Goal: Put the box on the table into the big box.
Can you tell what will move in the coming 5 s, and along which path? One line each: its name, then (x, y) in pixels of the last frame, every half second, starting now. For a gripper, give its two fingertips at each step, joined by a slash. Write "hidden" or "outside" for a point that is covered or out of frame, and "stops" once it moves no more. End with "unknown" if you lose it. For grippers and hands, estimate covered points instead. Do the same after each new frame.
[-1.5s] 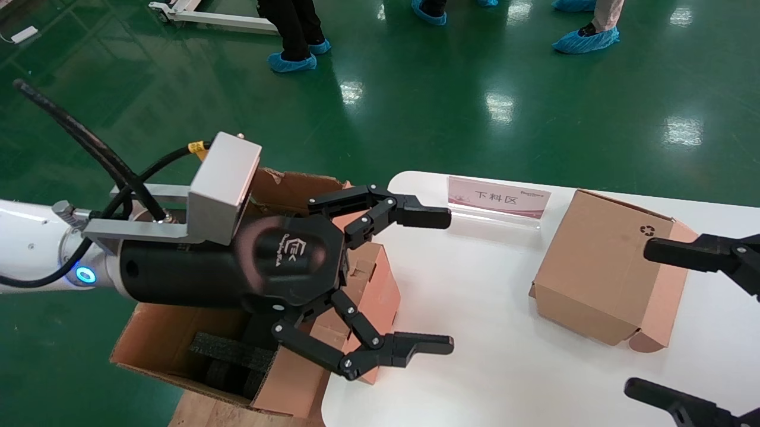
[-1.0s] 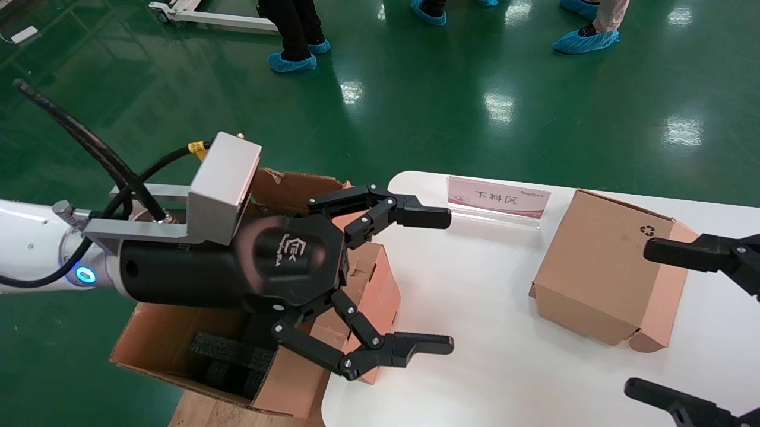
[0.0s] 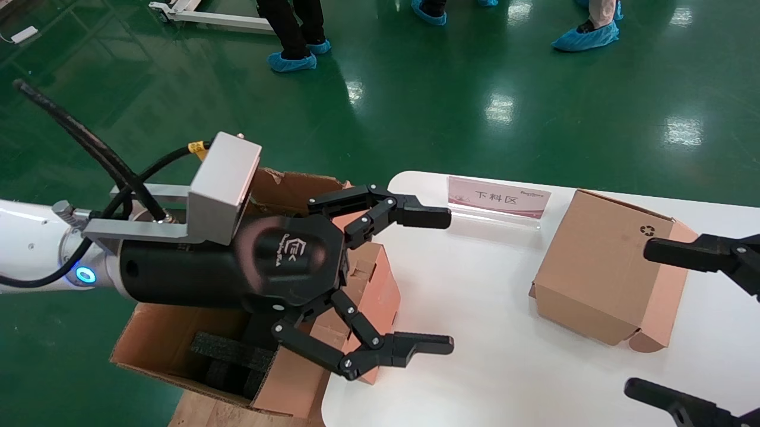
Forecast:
robot's left gripper: (435, 382)/(440, 268) (435, 382)/(440, 268) (435, 382)/(440, 268) (435, 382)/(440, 268) (433, 376)/(436, 269) (402, 312)/(392, 245) (371, 282)/(352, 235) (371, 274)/(343, 240) (391, 291)/(359, 257) (383, 301)/(348, 262) (380, 305)/(342, 267)

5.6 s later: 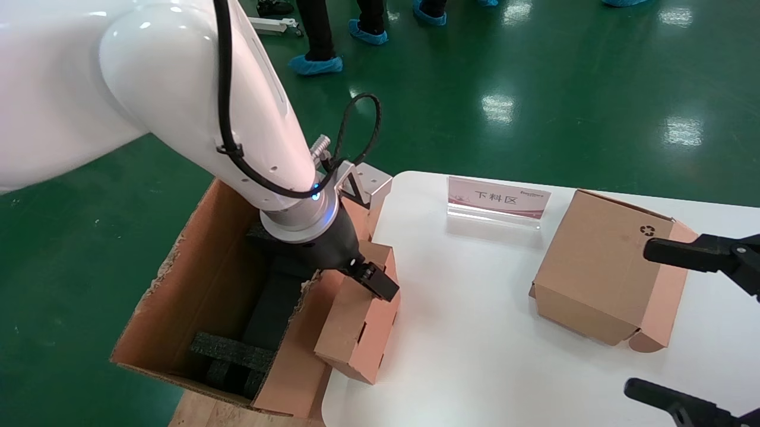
small flat cardboard box: (359, 311) (358, 309) (355, 308) (357, 308) (357, 308) (357, 308) (357, 308) (355, 306) (348, 268) (341, 184) (319, 102)
robot's left gripper: (395, 310)/(353, 277) (397, 306)/(353, 275) (394, 291)/(350, 263) (398, 298)/(353, 271) (399, 314)/(354, 286) (399, 319)/(355, 290) (399, 319)/(355, 291) (395, 317)/(360, 294) (385, 284)/(366, 273) (364, 187)/(352, 182) (316, 84)/(304, 83)

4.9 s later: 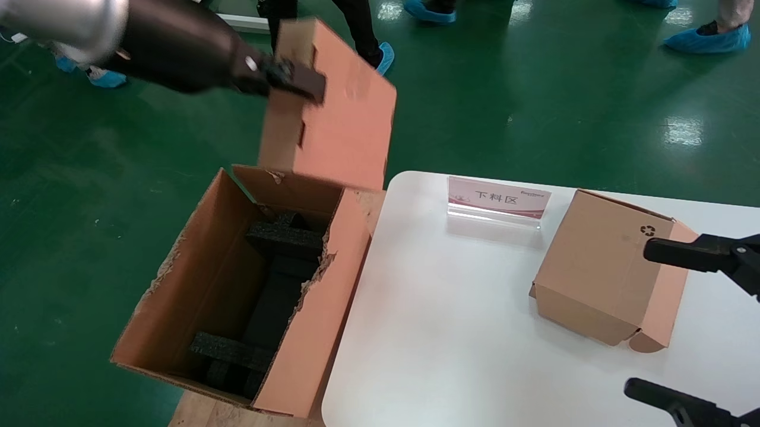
small flat cardboard box: (328, 108) (286, 79) (232, 161) (211, 234) (224, 244) (236, 255) (236, 255) (211, 267) (210, 274) (214, 280) (214, 281)
robot's left gripper: (328, 102)/(316, 100) (274, 83)/(262, 82) (245, 156)/(234, 153) (237, 227)/(227, 223) (245, 255)/(236, 252) (261, 254)/(252, 250) (258, 256)/(249, 252) (240, 265)/(232, 261) (233, 276)/(225, 272) (233, 283)/(226, 279) (234, 285)/(226, 281)

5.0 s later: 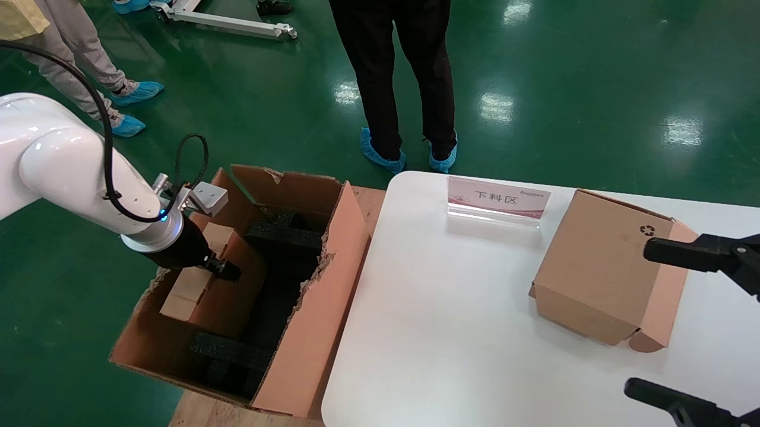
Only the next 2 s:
small flat cardboard box: (214, 281) (216, 282) (226, 290) (243, 308) (243, 308)
robot's left gripper: (234, 285)/(226, 281) (234, 286)/(225, 281) (239, 287)/(220, 278) (249, 263)/(216, 249) (259, 218)/(222, 205)

